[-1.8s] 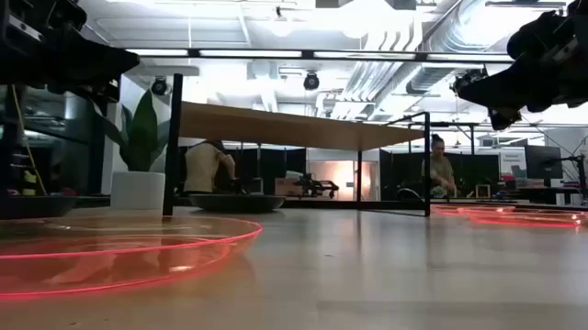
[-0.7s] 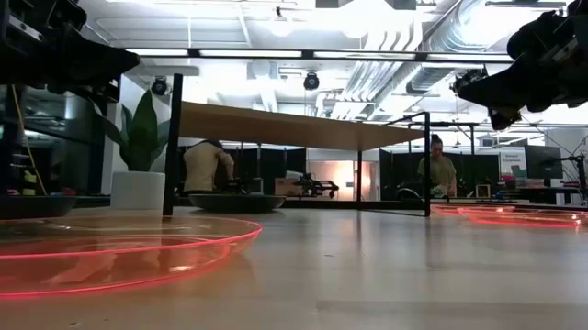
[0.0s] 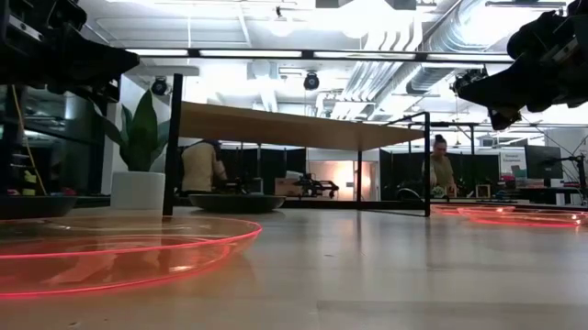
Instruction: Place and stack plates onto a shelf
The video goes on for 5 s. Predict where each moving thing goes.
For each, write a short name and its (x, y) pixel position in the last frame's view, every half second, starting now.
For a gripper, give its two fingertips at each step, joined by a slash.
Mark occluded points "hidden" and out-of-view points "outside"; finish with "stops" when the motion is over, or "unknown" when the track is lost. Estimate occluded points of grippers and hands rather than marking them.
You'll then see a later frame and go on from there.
translucent orange plate: (469, 210) (469, 210) (469, 210) (469, 210) (469, 210) (469, 210) (469, 210) (468, 207) (463, 195) (458, 183) (440, 152)
robot's right gripper: (459, 95)/(459, 95) (459, 95)/(459, 95) (459, 96)/(459, 96) (467, 8)/(467, 8) (453, 1)/(454, 5) (480, 135)/(496, 137) (502, 195)/(520, 197) (501, 208)/(517, 213) (506, 215)/(513, 217) (498, 189)/(498, 189) (488, 148)/(488, 148)

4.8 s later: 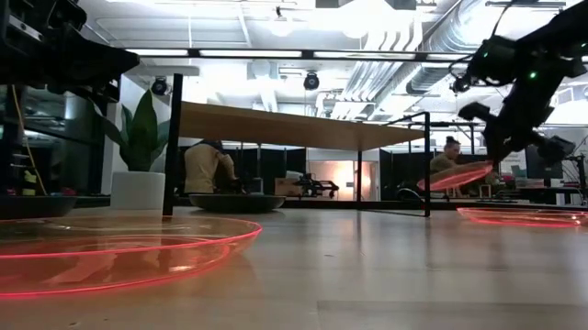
translucent orange plate: (455, 176) (417, 116) (382, 89) (363, 109) (359, 120) stops
robot's left gripper: (139, 61)/(139, 61) (139, 61)/(139, 61) (139, 61)/(139, 61) (139, 61)/(139, 61) (139, 61)/(139, 61) (139, 61)/(139, 61) (139, 61)/(139, 61) (139, 55)/(139, 55) (150, 44)/(150, 44) (107, 25)/(107, 25) (84, 98)/(82, 96)
robot's right gripper: (493, 163)/(493, 163) (467, 106)/(467, 106) (395, 67)/(395, 67) (387, 104)/(387, 104) (383, 116)/(384, 116) (380, 60)/(386, 73) (469, 34)/(470, 57) (548, 92)/(551, 106) (449, 86)/(449, 88) (445, 88)/(445, 90) (443, 90)/(444, 92)

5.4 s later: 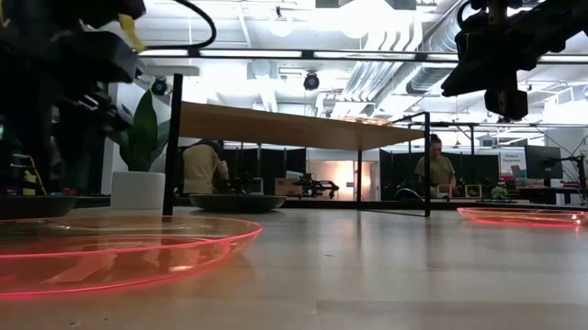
dark green plate: (20, 207) (20, 207) (17, 206) (36, 50) (208, 5) (251, 60) (252, 103) stops
translucent orange plate: (96, 253) (96, 253) (124, 255) (133, 256) stops
robot's left gripper: (71, 169)/(43, 159) (54, 211)/(18, 207) (33, 212)/(27, 211) outside (241, 5)/(241, 5) (238, 94)/(238, 94) (229, 109)/(229, 109) (224, 112)/(228, 110) (243, 23)/(246, 14) outside outside
robot's right gripper: (443, 91)/(443, 94) (440, 95)/(440, 97) (441, 97)/(442, 99) (441, 97)/(442, 99) (441, 97)/(442, 99) (440, 98)/(440, 100) (438, 99)/(439, 101) (435, 94)/(436, 96) (408, 40)/(413, 55) (499, 126)/(509, 134) (499, 197)/(519, 197)

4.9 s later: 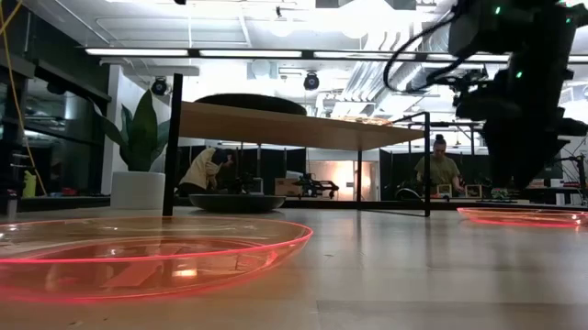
translucent orange plate: (526, 217) (526, 217) (540, 214) (506, 169) (439, 197) (396, 227) (396, 227) (396, 227) (399, 228) (414, 184) (407, 12)
robot's right gripper: (498, 188)/(517, 189) (498, 221)/(518, 218) (514, 223)/(515, 223) (490, 135)/(490, 135) outside (402, 6)/(402, 6) (456, 96)/(462, 115) (438, 197)/(454, 210) (424, 221)/(441, 233) (442, 189)/(443, 189) (404, 30)/(404, 30)

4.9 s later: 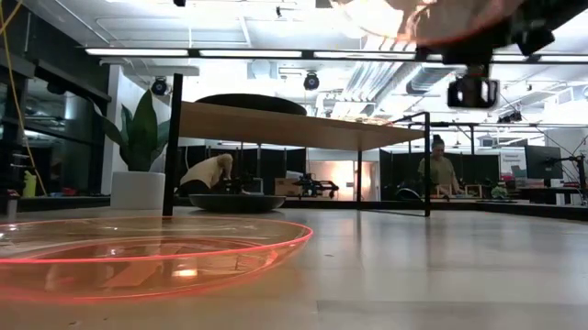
translucent orange plate: (424, 5) (339, 41) (358, 108) (360, 113) (359, 118) stops
robot's right gripper: (428, 46)/(428, 46) (373, 49)/(373, 49) (388, 97)/(388, 97) (383, 107)/(383, 107) (379, 103)/(388, 110) (376, 46)/(382, 62) outside/(380, 15) (428, 3)/(428, 32) outside outside outside

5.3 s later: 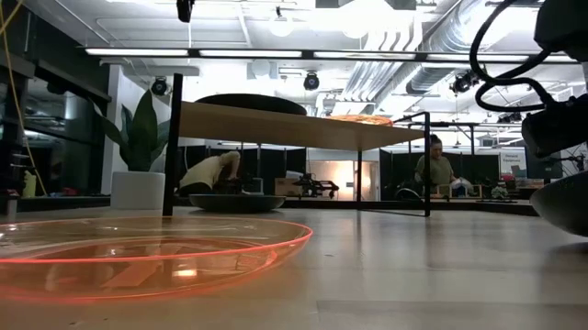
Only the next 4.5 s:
dark green plate: (577, 204) (487, 57) (365, 16) (270, 59) (255, 92) (252, 97) stops
robot's right gripper: outside (506, 135)/(506, 136) (366, 48)/(366, 48) (310, 75)/(310, 75) (303, 98)/(303, 98) (298, 93)/(302, 97) (295, 60)/(306, 77) (363, 39)/(369, 55) outside/(384, 24) outside/(382, 17)

